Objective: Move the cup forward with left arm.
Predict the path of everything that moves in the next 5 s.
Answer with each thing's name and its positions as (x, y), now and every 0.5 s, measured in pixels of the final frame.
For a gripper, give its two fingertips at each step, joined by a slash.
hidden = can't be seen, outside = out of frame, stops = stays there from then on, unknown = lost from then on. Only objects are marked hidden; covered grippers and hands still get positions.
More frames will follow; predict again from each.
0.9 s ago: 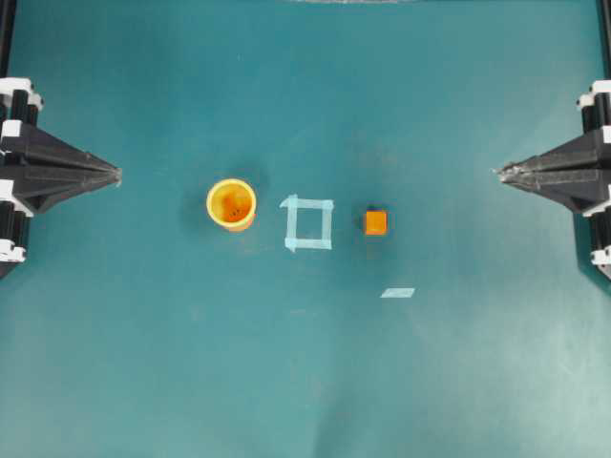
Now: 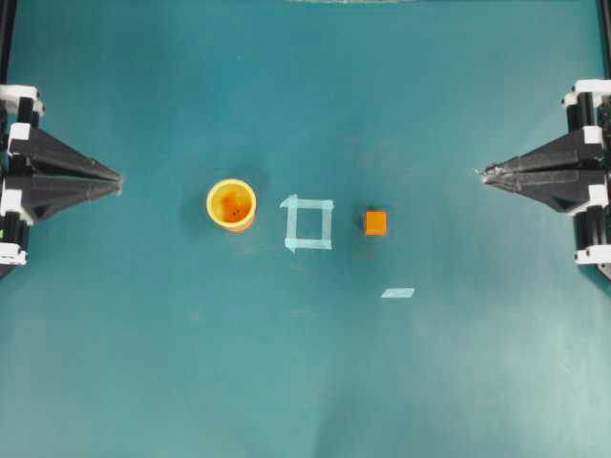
orange plastic cup: (231, 205) (231, 205) (231, 205) (231, 205) (231, 205) (231, 205) (234, 204) (238, 208) (243, 213) (248, 215) (246, 259)
robot's left gripper: (123, 170)/(121, 191) (128, 158)/(123, 207) (160, 164)/(155, 230) (179, 166)/(177, 230) (190, 182)/(189, 241) (215, 175)/(216, 232) (230, 176)/(232, 232) (250, 188)/(251, 244) (254, 192)/(254, 240) (259, 193)/(259, 241) (260, 224)/(255, 273)
robot's right gripper: (499, 185)/(497, 160) (499, 185)/(497, 160) (501, 182)/(499, 156) (502, 180)/(500, 155) (505, 179)/(503, 153) (514, 176)/(512, 150) stops

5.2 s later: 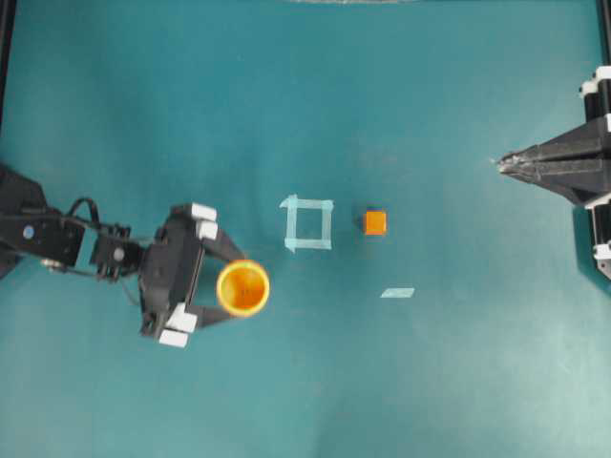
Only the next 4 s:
orange plastic cup: (243, 288) (223, 380) (213, 443) (209, 449) stops
robot's left gripper: (259, 265)/(248, 315) (241, 362)/(216, 411) (239, 424)/outside (234, 435)/outside stops

